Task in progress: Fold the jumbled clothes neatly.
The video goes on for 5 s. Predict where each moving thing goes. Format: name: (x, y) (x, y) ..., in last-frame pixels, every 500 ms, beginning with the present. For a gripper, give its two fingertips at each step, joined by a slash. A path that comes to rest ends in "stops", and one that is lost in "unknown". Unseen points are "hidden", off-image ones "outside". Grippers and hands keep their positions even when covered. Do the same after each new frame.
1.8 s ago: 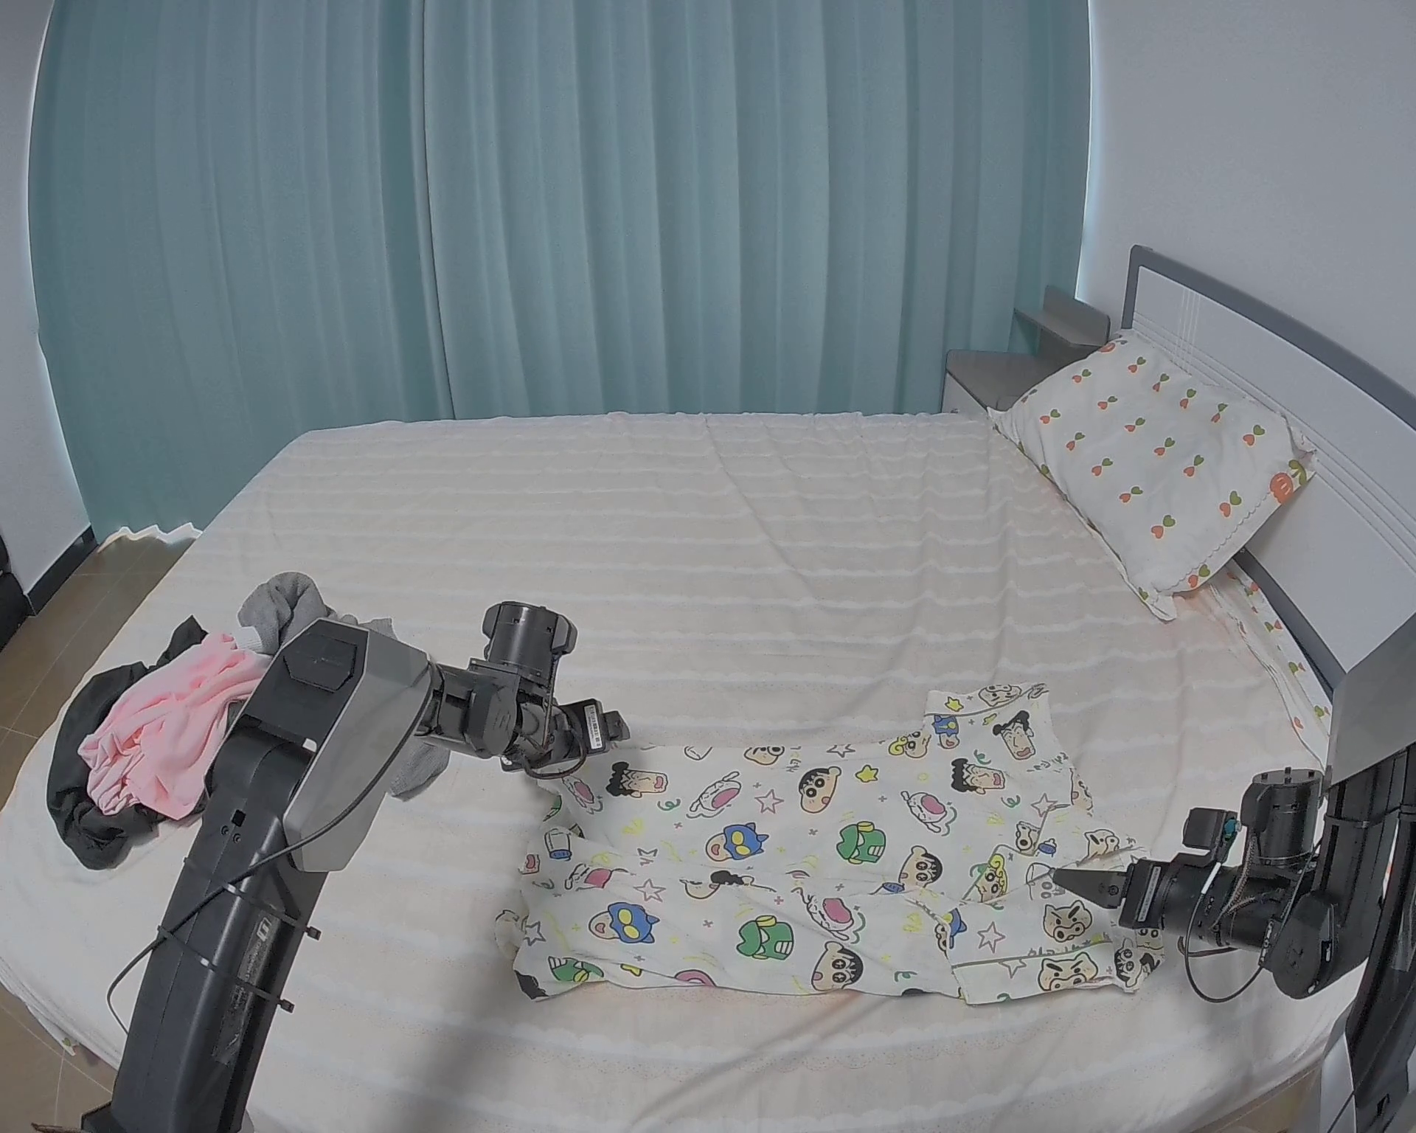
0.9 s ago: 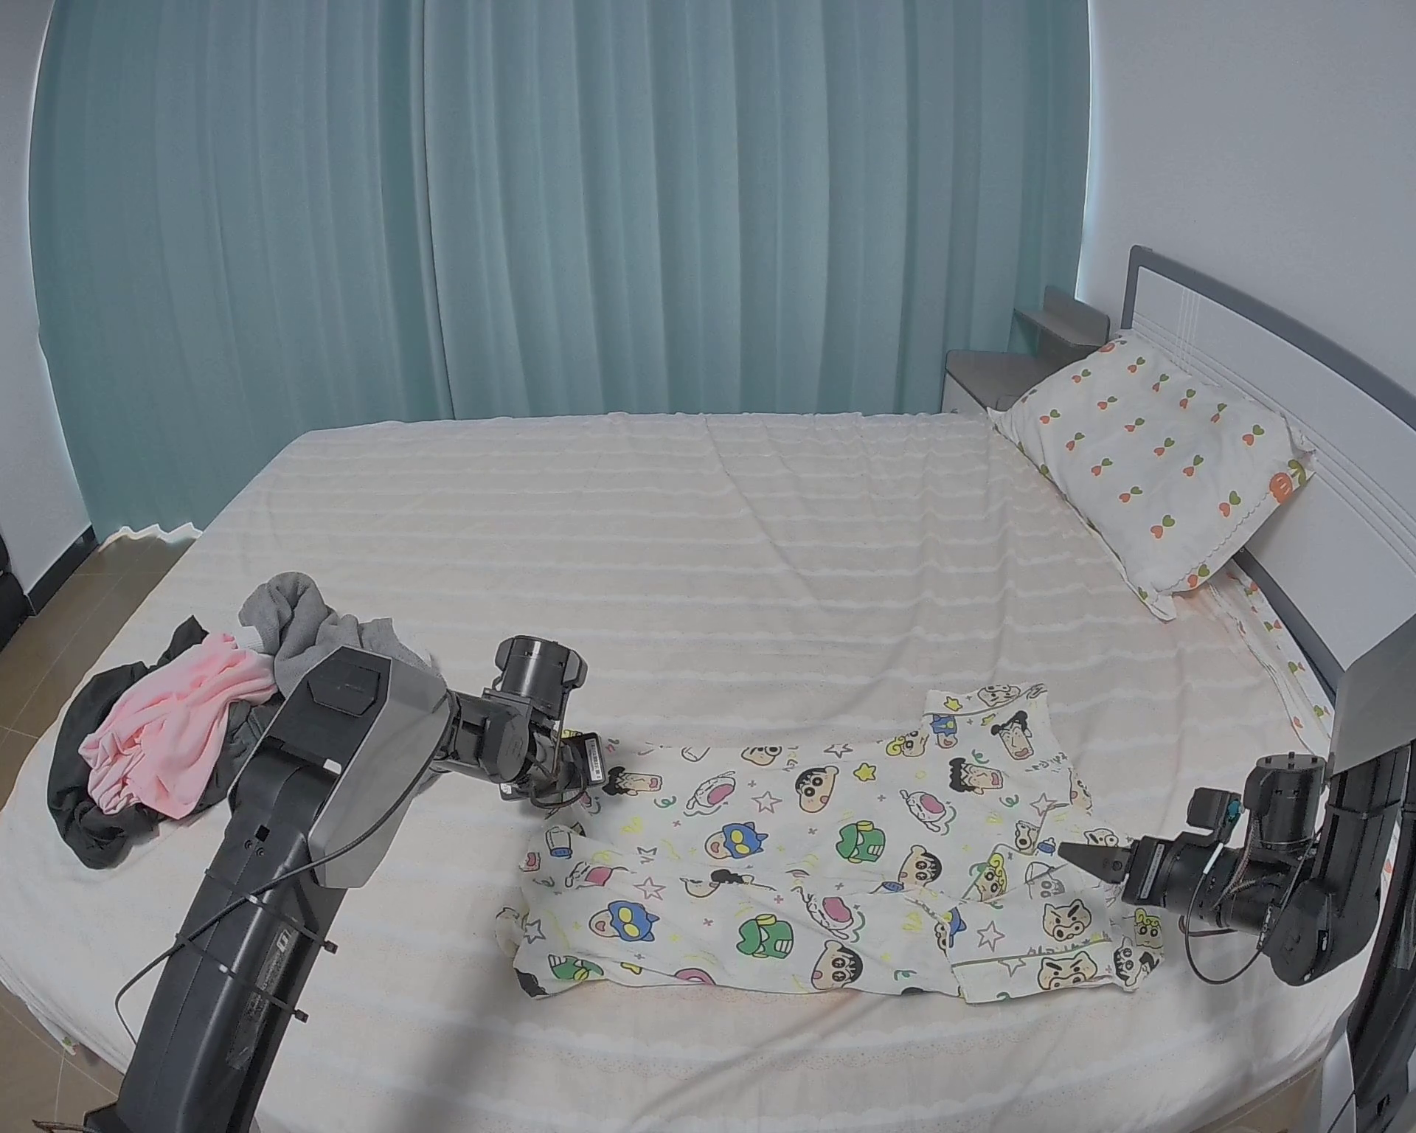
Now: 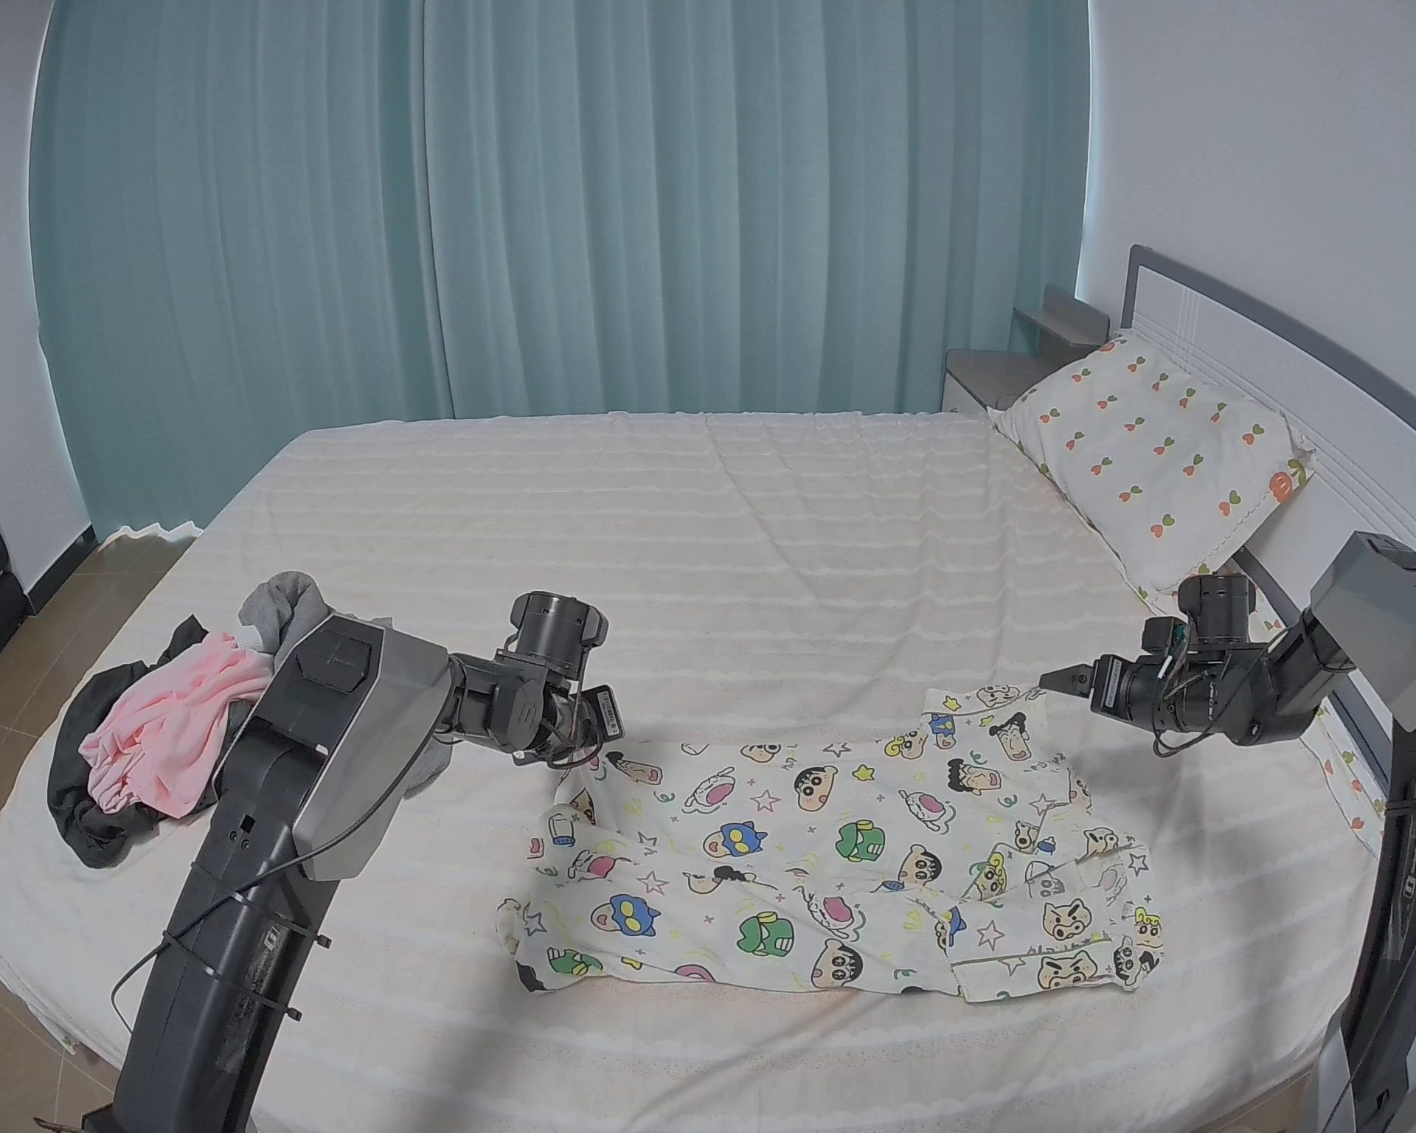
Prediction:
white cartoon-print shirt: (832, 859) (832, 856) (832, 854) (832, 853) (834, 850) (836, 847) (837, 849) (838, 856) (839, 865) (840, 876) (841, 887)
robot's left gripper: (579, 730)/(584, 729) (580, 704)/(585, 702) (583, 703)/(587, 702) (580, 704)/(584, 702) (575, 695)/(580, 694) (564, 682)/(568, 681) (562, 686)/(566, 684) (560, 702)/(564, 701) (548, 743)/(553, 742) (545, 800)/(549, 800) (541, 821)/(545, 821)
robot's right gripper: (1042, 681)/(1102, 703) (1025, 697)/(1083, 718) (1003, 710)/(1060, 729) (1007, 723)/(1025, 728) (1031, 698)/(1033, 699) (1043, 674)/(1046, 675) (1043, 681)/(1046, 683) (1059, 698)/(1061, 699) (1072, 760)/(1073, 761) (1072, 833)/(1073, 833) (1079, 858)/(1081, 858)

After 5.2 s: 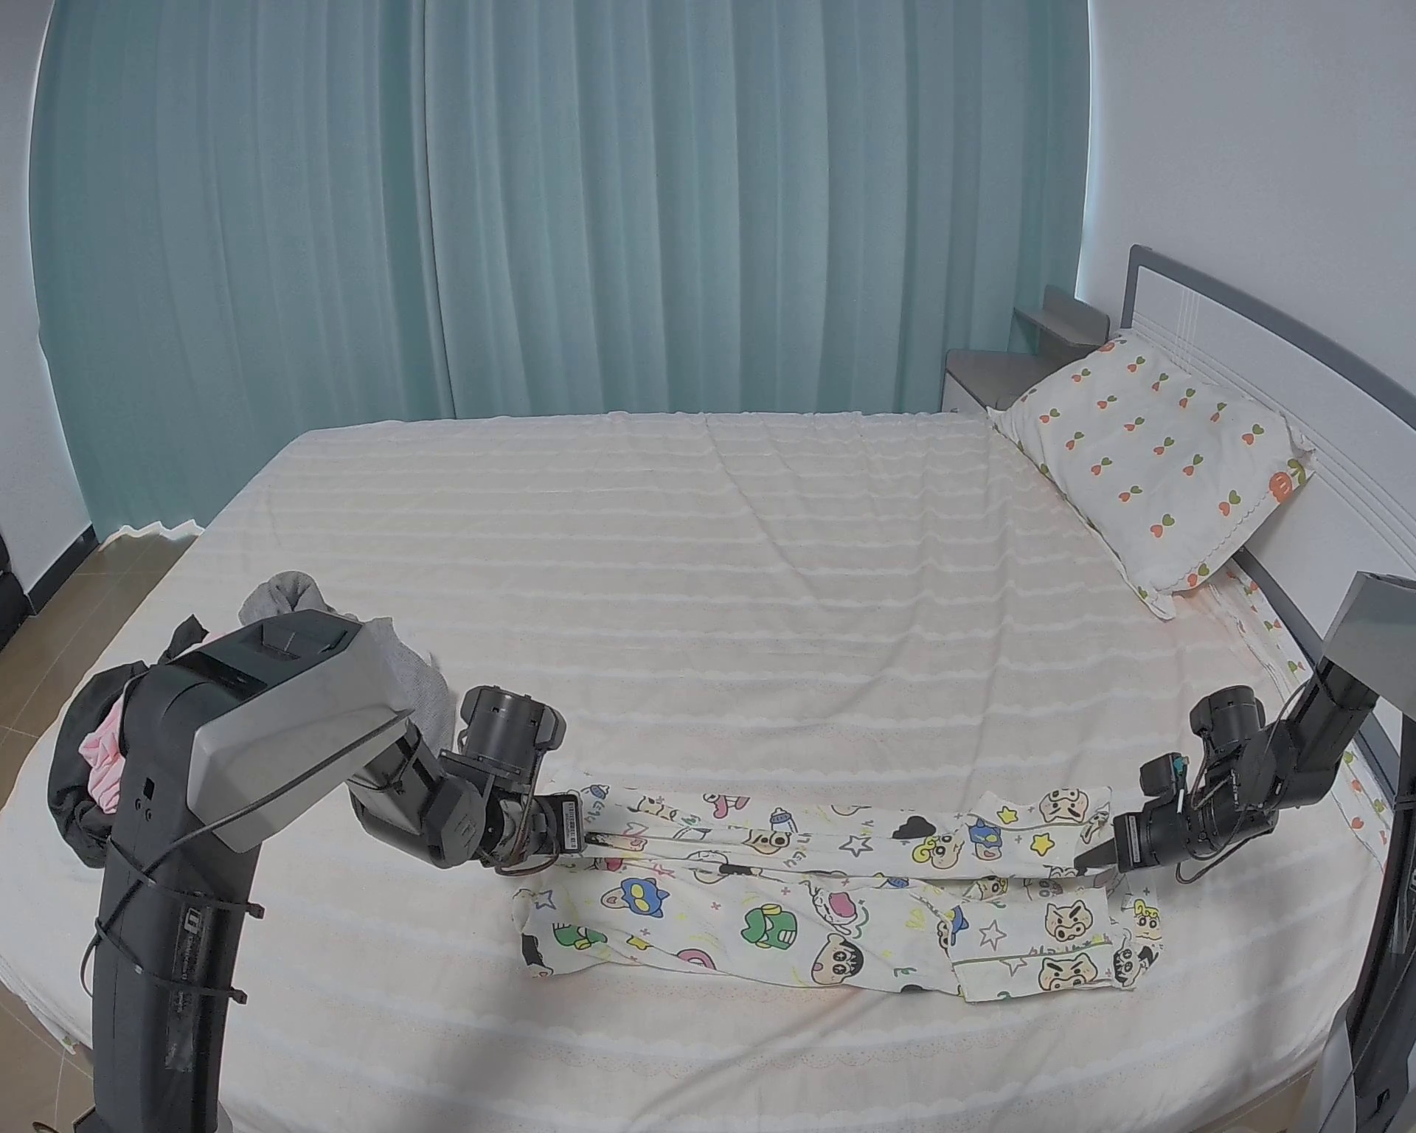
robot's left gripper: (539, 826)/(544, 826) (539, 828)/(544, 828) (530, 838)/(551, 838) (481, 825)/(575, 818) (437, 801)/(526, 772) (528, 807)/(618, 772) (512, 868)/(607, 858) (478, 865)/(575, 859) (470, 857)/(567, 825) (513, 877)/(601, 831) (515, 899)/(603, 853)
robot's right gripper: (1077, 864)/(1080, 863) (1081, 873)/(1084, 872) (1073, 883)/(1096, 876) (1088, 870)/(1148, 855) (1099, 852)/(1156, 844) (1058, 793)/(1111, 816) (1009, 828)/(1076, 841) (1026, 846)/(1096, 852) (1077, 820)/(1144, 834) (1078, 834)/(1141, 853) (1070, 844)/(1133, 865)

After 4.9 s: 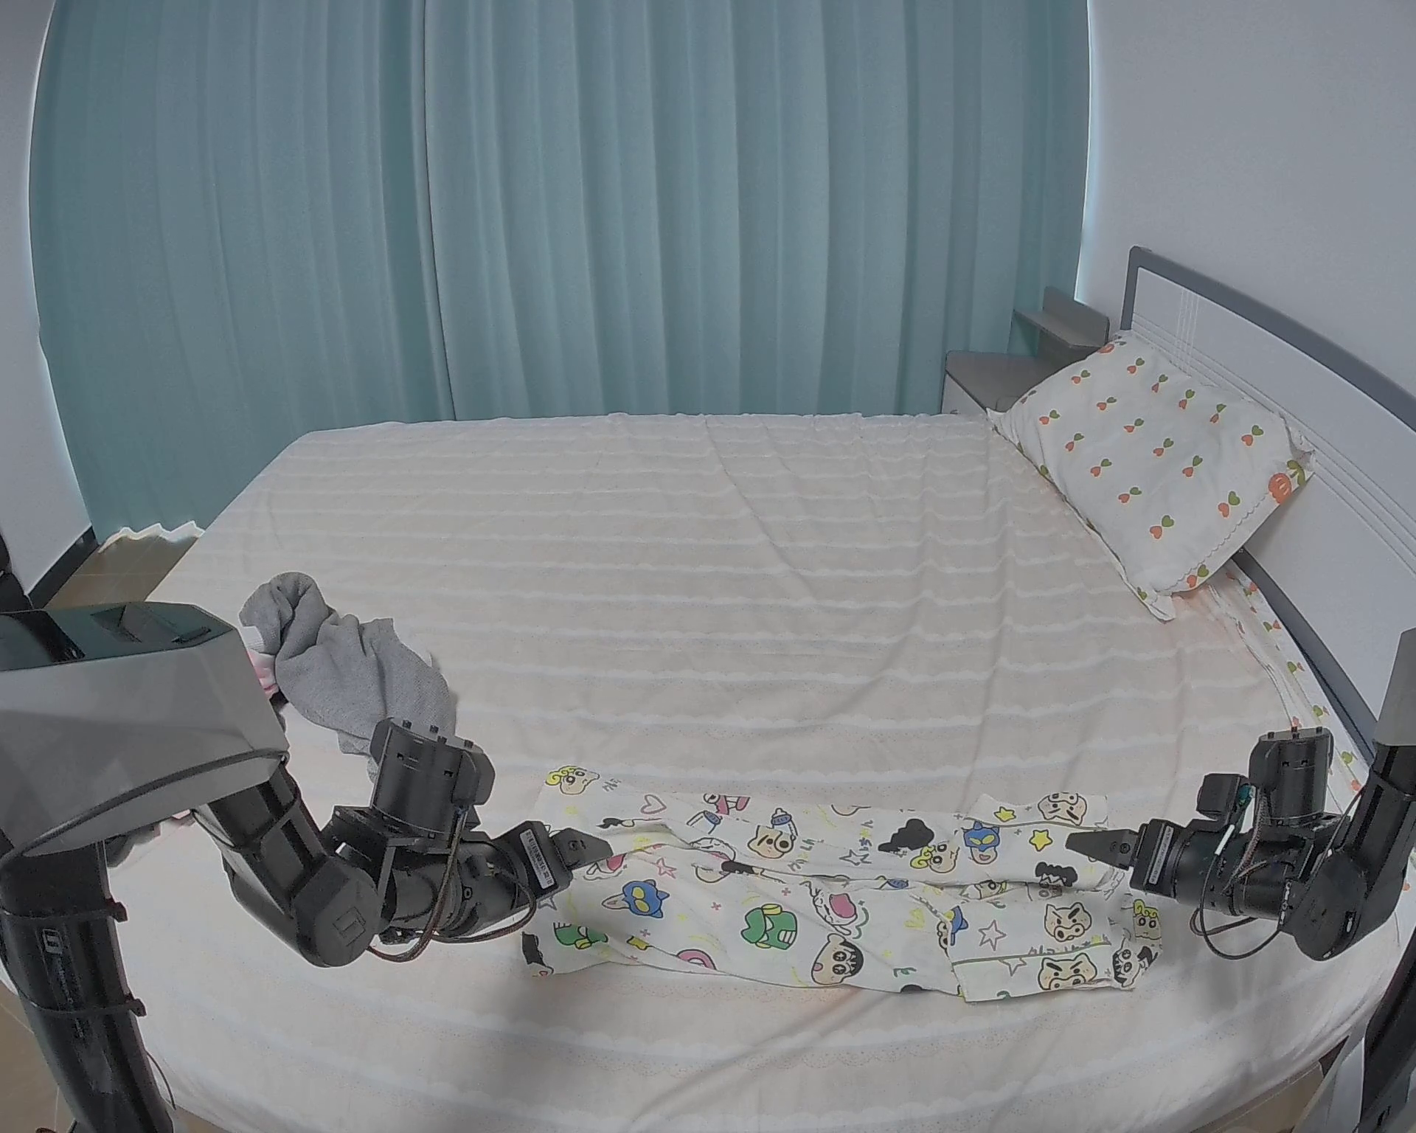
white cartoon-print shirt: (836, 890) (835, 881) (830, 855) (825, 830) stops
robot's left gripper: (515, 897)/(603, 851) (515, 903)/(603, 858) (528, 884)/(613, 838) (530, 856)/(615, 800) (480, 799)/(572, 780) (507, 775)/(595, 765) (548, 776)/(636, 773) (547, 795)/(634, 815) (536, 776)/(621, 806) (543, 758)/(628, 780) (552, 776)/(636, 798)
robot's right gripper: (1071, 840)/(1134, 861) (1070, 856)/(1133, 879) (1088, 858)/(1150, 880) (1074, 878)/(1137, 898) stops

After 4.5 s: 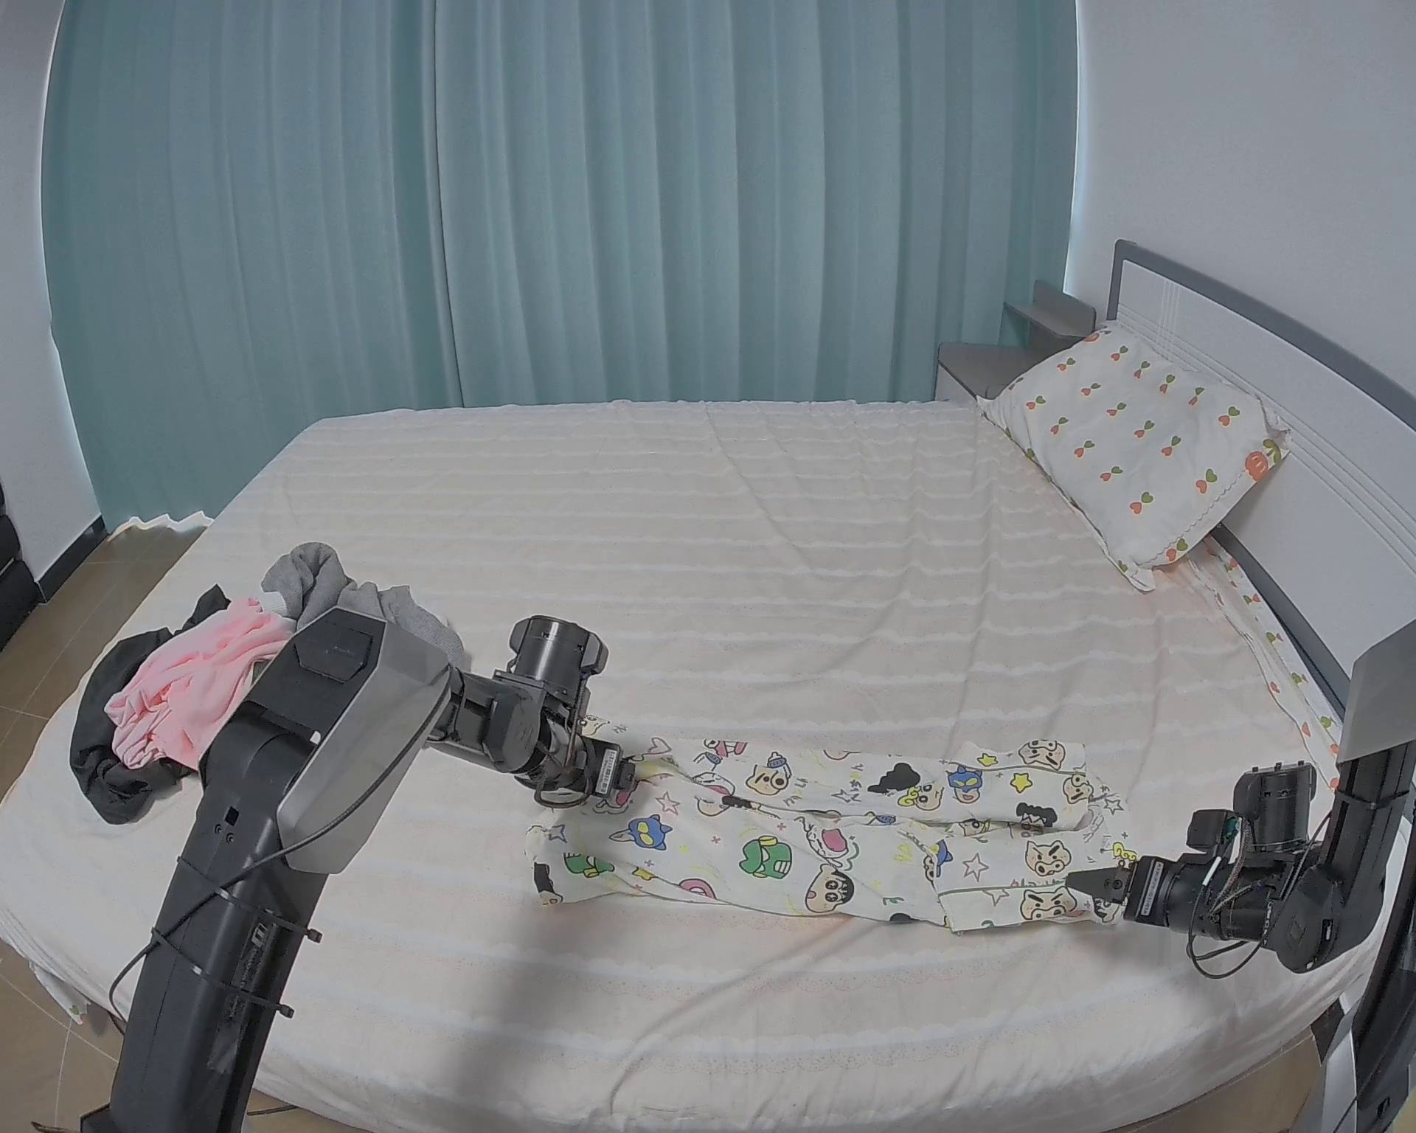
white cartoon-print shirt: (825, 830) (825, 831) (825, 832) (821, 834) (799, 832) (789, 827) (768, 823) (771, 820) (794, 820) (815, 824) (831, 844)
robot's left gripper: (543, 758)/(628, 780) (552, 776)/(636, 798) (586, 805)/(598, 808) (565, 812)/(570, 813) (513, 809)/(518, 810) (516, 775)/(521, 776) (470, 743)/(475, 744) (528, 731)/(533, 731) (681, 695)/(687, 694) (724, 657)/(730, 656) (754, 772)/(761, 772)

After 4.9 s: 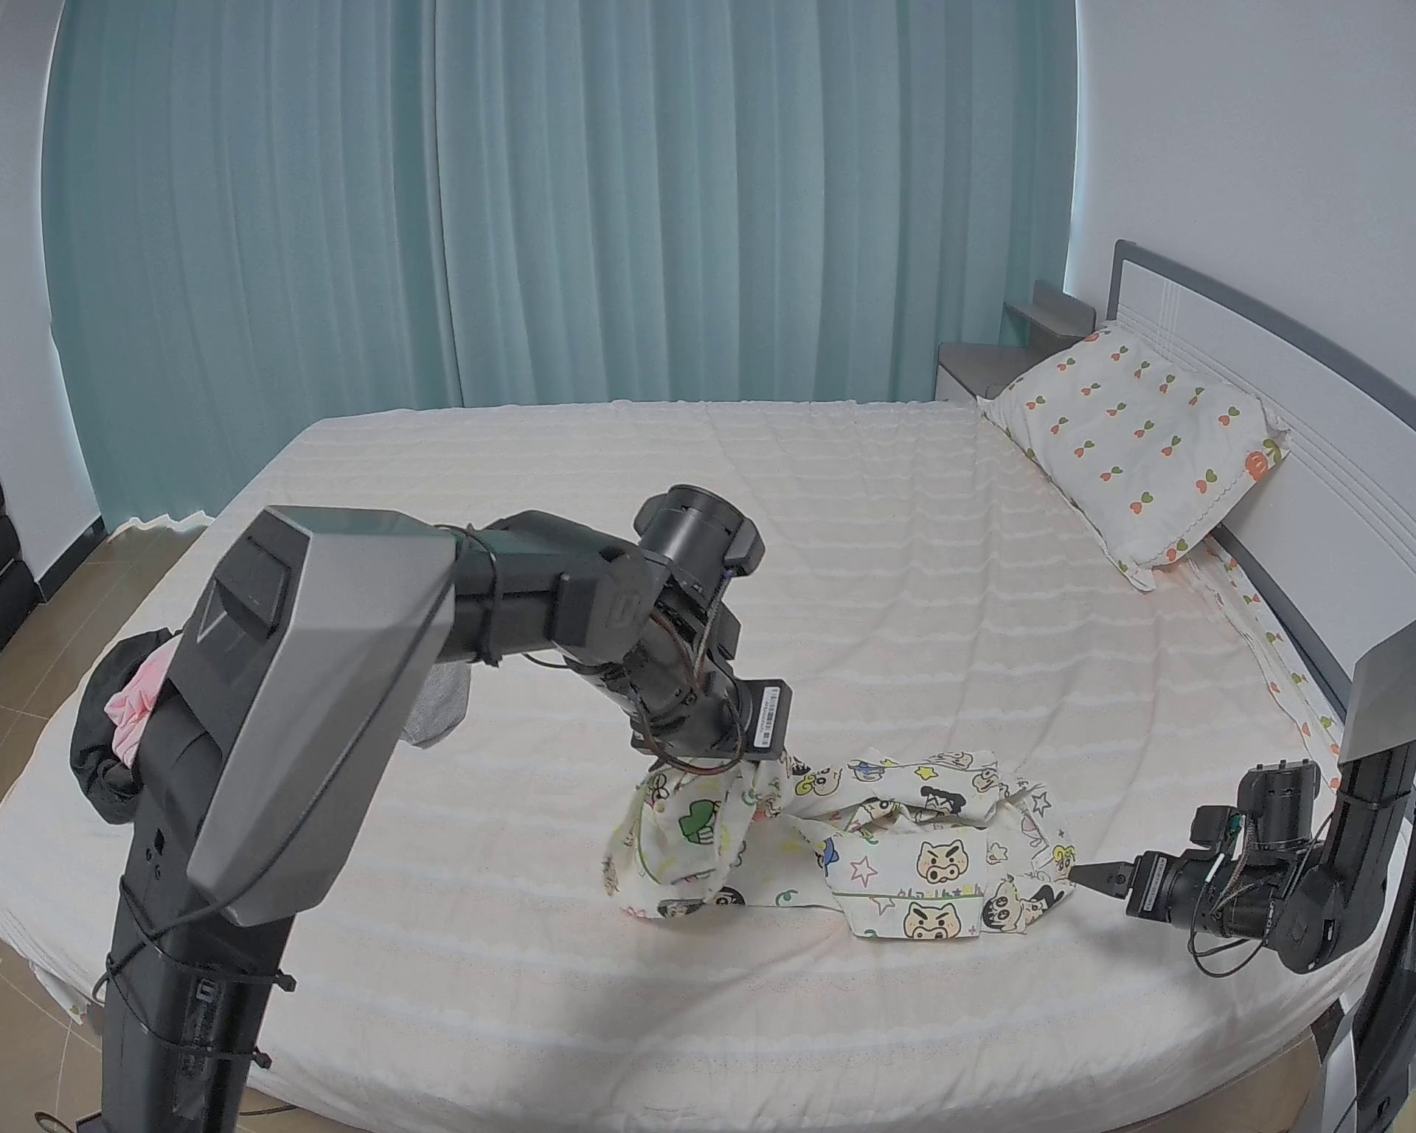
robot's left gripper: (754, 764)/(760, 764) (750, 789)/(762, 789) (699, 803)/(804, 775) (605, 852)/(720, 810) (444, 828)/(562, 772) (266, 621)/(302, 532) (236, 547)/(270, 512) (279, 682)/(334, 682) (273, 852)/(326, 839) (276, 883)/(327, 863) (271, 884)/(322, 864)
robot's right gripper: (1073, 872)/(1136, 888) (1071, 869)/(1134, 884) (1069, 873)/(1132, 888) (1029, 864)/(1089, 886) (999, 854)/(1063, 875) (921, 864)/(999, 887) (858, 845)/(944, 871) (798, 844)/(891, 869) (741, 842)/(841, 866) (718, 823)/(812, 868) (722, 807)/(813, 857)

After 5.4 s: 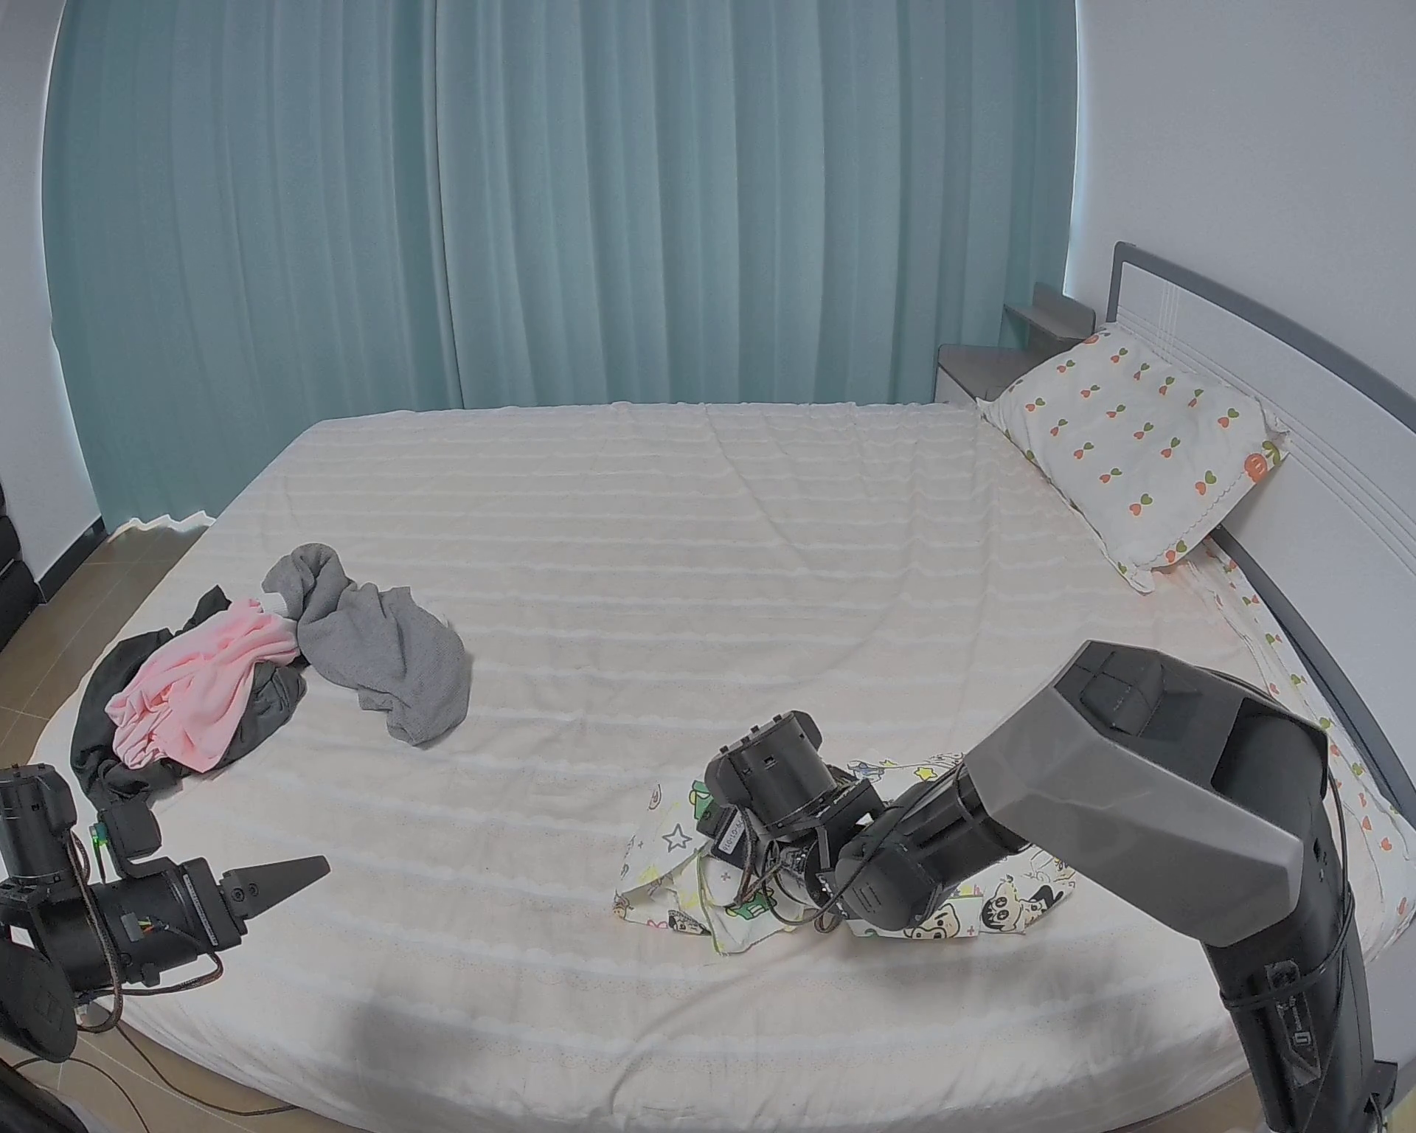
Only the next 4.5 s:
white cartoon-print shirt: (841, 852) (841, 852) (843, 854) (847, 854) (852, 854) (873, 843) (894, 832) (912, 836) stops
robot's left gripper: (270, 881)/(321, 863) (269, 881)/(320, 862) (271, 885)/(322, 866) (347, 924)/(402, 918) (407, 966)/(467, 967) (420, 983)/(482, 984) stops
robot's right gripper: (715, 821)/(809, 867) (715, 843)/(812, 879) (738, 842)/(836, 871) (783, 861)/(790, 862) (790, 851)/(796, 853) (826, 810)/(832, 812) (916, 776)/(920, 777) (983, 786)/(987, 787) (984, 766)/(1049, 786) (972, 735)/(1038, 767)

